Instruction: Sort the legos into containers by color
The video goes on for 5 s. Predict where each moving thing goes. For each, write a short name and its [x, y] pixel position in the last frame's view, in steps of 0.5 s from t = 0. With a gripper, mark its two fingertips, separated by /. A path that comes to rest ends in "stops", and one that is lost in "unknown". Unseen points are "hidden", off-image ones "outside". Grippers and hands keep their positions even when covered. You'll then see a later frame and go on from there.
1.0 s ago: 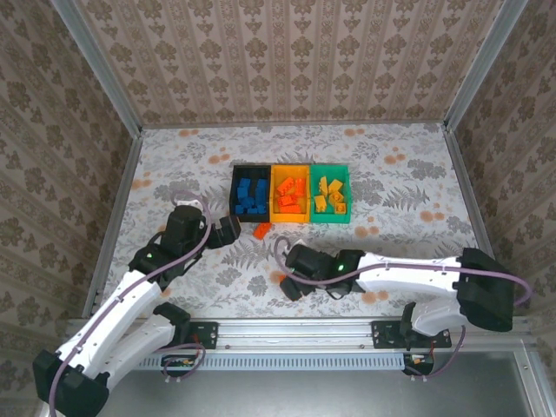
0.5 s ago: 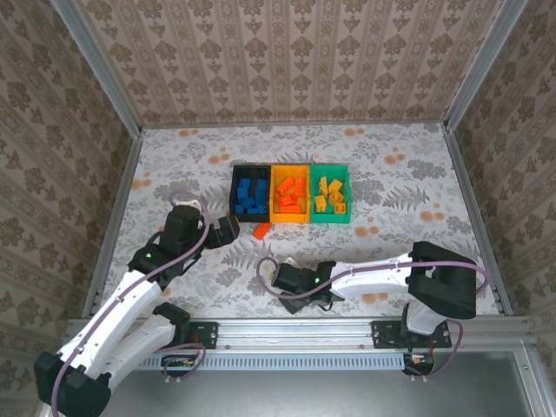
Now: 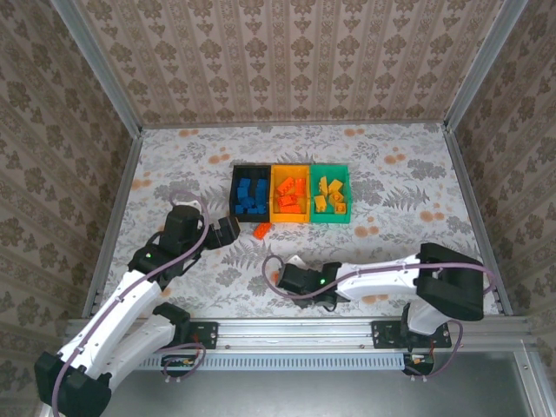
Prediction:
large orange lego brick: [285, 278] [285, 278] [285, 278] hidden hidden hidden hidden hidden [288, 195] stops
robot's left gripper: [205, 231]/[233, 224] [214, 232]/[241, 225] [220, 236]/[247, 231] [264, 257]/[287, 272] [277, 266]/[293, 285] [284, 273]/[291, 282] [283, 238]/[291, 243] [288, 177]/[296, 179] [281, 176]/[303, 181] [260, 212]/[286, 220] [240, 233]/[264, 238]
robot's right gripper: [297, 291]/[305, 284] [323, 214]/[333, 213] [316, 182]/[337, 182] [322, 189]/[349, 190] [326, 197]/[354, 198] [332, 194]/[360, 197] [340, 202]/[368, 206] [343, 205]/[371, 210] stops

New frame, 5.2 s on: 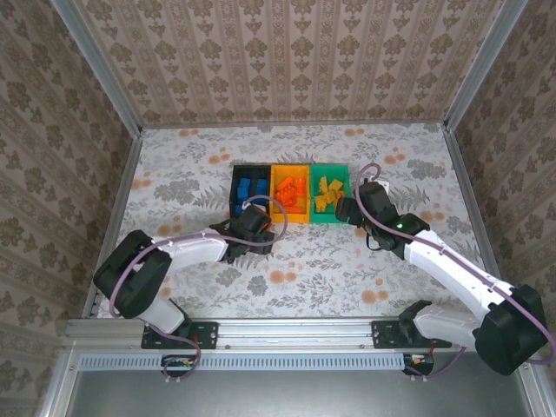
small orange lego brick: [261, 230] hidden hidden hidden hidden [298, 197] stops
robot's left gripper: [242, 233]/[266, 238] [253, 228]/[270, 233] [256, 232]/[265, 236] [277, 199]/[286, 202] [286, 183]/[296, 185] [271, 174]/[300, 178] [179, 173]/[214, 171] [161, 195]/[191, 195] stops
robot's right gripper: [345, 204]/[373, 210] [346, 202]/[375, 208] [347, 201]/[376, 207] [351, 203]/[379, 210] [352, 204]/[381, 211] [352, 203]/[382, 210] [361, 201]/[392, 212] [364, 198]/[394, 211] [363, 195]/[396, 201] [383, 195]/[414, 199] [376, 193]/[406, 196]

